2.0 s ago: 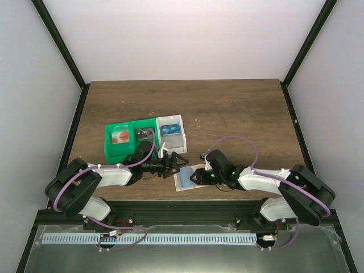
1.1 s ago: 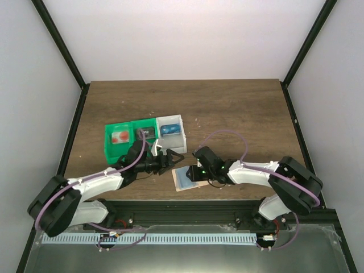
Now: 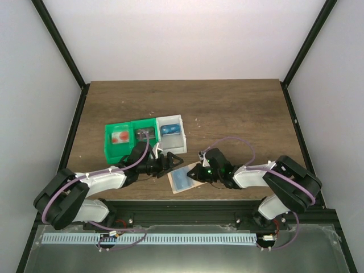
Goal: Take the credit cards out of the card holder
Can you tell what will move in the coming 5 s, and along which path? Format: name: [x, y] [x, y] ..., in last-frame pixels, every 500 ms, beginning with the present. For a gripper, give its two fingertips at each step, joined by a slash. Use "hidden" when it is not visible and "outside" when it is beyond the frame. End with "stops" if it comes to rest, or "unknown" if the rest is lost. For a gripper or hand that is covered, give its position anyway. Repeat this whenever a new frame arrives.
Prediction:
robot's left gripper: [173, 168]/[183, 161] [171, 165]/[182, 158] [172, 166]/[182, 159] [171, 168]/[182, 162] [174, 173]/[185, 167] [174, 171]/[186, 166] stops
robot's right gripper: [188, 174]/[188, 174] [185, 163]/[191, 164] [194, 165]/[201, 165] [198, 172]/[205, 172] [198, 175]/[205, 176] stops

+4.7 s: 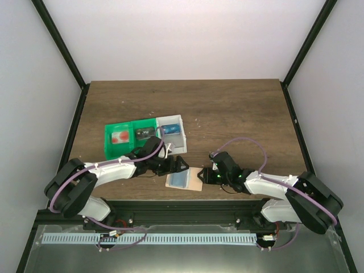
robot's left gripper: [175, 170]/[188, 167] [175, 171]/[189, 168] [179, 171]/[191, 168] [183, 173]/[194, 169] [188, 175]/[199, 171] [191, 174]/[203, 170] [195, 173]/[206, 169] [192, 161]/[205, 158] [176, 165]/[189, 162] [173, 168]/[175, 168] [173, 174]/[173, 174]
robot's right gripper: [198, 175]/[204, 175] [198, 175]/[204, 175] [198, 175]/[204, 175] [198, 174]/[204, 175] [200, 173]/[206, 174] [201, 170]/[206, 171] [200, 175]/[203, 175] [199, 179]/[202, 179] [201, 176]/[205, 177] [189, 171]/[193, 172] [185, 174]/[188, 174]

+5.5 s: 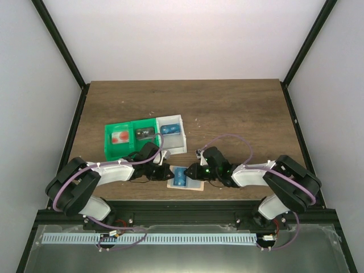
blue VIP card: [180, 176] [180, 176] [180, 176] [181, 177] [183, 177] [186, 177] [183, 176] [183, 176] [182, 176] [186, 175] [192, 172]
robot's right gripper: [185, 172]/[187, 173] [185, 173]/[187, 173] [184, 173]/[186, 173] [186, 174]/[186, 174] [190, 174]/[190, 174] [192, 174]/[192, 174] [190, 174]/[192, 175] [188, 173]/[189, 173] [187, 172]/[188, 172] [192, 172]/[192, 172] [198, 170]/[198, 170]

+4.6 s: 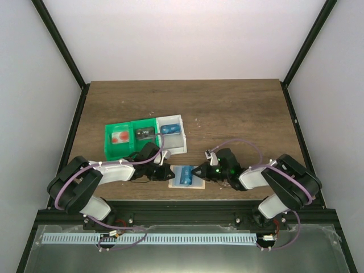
blue VIP card: [187, 175] [193, 170] [199, 163] [191, 153] [185, 146] [185, 147] [185, 158] [186, 170] [184, 163] [183, 153] [183, 148]
robot's left gripper: [174, 176]/[174, 176] [174, 177]/[174, 177] [172, 175]/[176, 175] [174, 162]/[183, 160] [180, 153]/[184, 150] [183, 148]/[183, 148] [181, 165]/[181, 165] [183, 173]/[183, 173] [180, 158]/[184, 159] [178, 152]/[181, 152] [174, 149]/[174, 149]
robot's right gripper: [192, 172]/[192, 172] [200, 168]/[200, 168] [204, 160]/[204, 160] [197, 150]/[197, 150] [191, 144]/[191, 144] [190, 146]/[192, 148] [190, 151]/[195, 150] [190, 163]/[192, 161] [189, 157]/[189, 157] [189, 144]/[189, 144] [191, 144]/[191, 144]

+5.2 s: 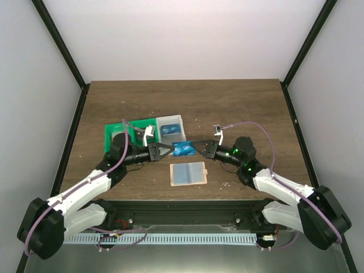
blue VIP card: [184, 148] [167, 134] [158, 125] [163, 126] [165, 125] [167, 125] [169, 126] stops
robot's left gripper: [174, 148]/[174, 148] [160, 135]/[160, 135] [155, 123]/[155, 123] [159, 125]/[159, 125] [163, 124]/[163, 124] [165, 124]/[165, 124] [164, 123]/[166, 121] [162, 120]/[166, 118] [156, 122]/[163, 120] [160, 149]/[165, 148] [163, 158]/[167, 157]
robot's right gripper: [191, 143]/[192, 144] [193, 149]/[201, 150] [197, 155]/[207, 154] [198, 156]/[209, 154] [199, 155]/[212, 155] [201, 155]/[214, 155] [201, 155]/[215, 155] [202, 155]/[216, 155] [203, 157]/[217, 161] [201, 162]/[207, 165] [184, 169]/[189, 170]

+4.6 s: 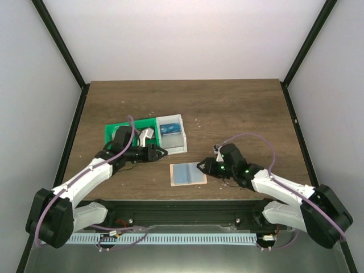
robot's left gripper: [162, 154]/[167, 153] [163, 160]/[167, 159] [164, 165]/[168, 163] [170, 171]/[176, 169] [172, 171]/[178, 168] [176, 177]/[183, 174] [175, 177]/[183, 175] [177, 176]/[183, 174] [180, 174]/[181, 174] [179, 171]/[179, 171] [176, 170]/[179, 169]
robot's right gripper: [197, 166]/[203, 168] [181, 168]/[187, 169] [183, 172]/[187, 172] [187, 173]/[187, 173] [189, 177]/[189, 177] [189, 178]/[189, 178] [189, 178]/[189, 178] [189, 178]/[189, 178] [188, 179]/[189, 179] [187, 170]/[191, 170] [190, 174]/[195, 175]

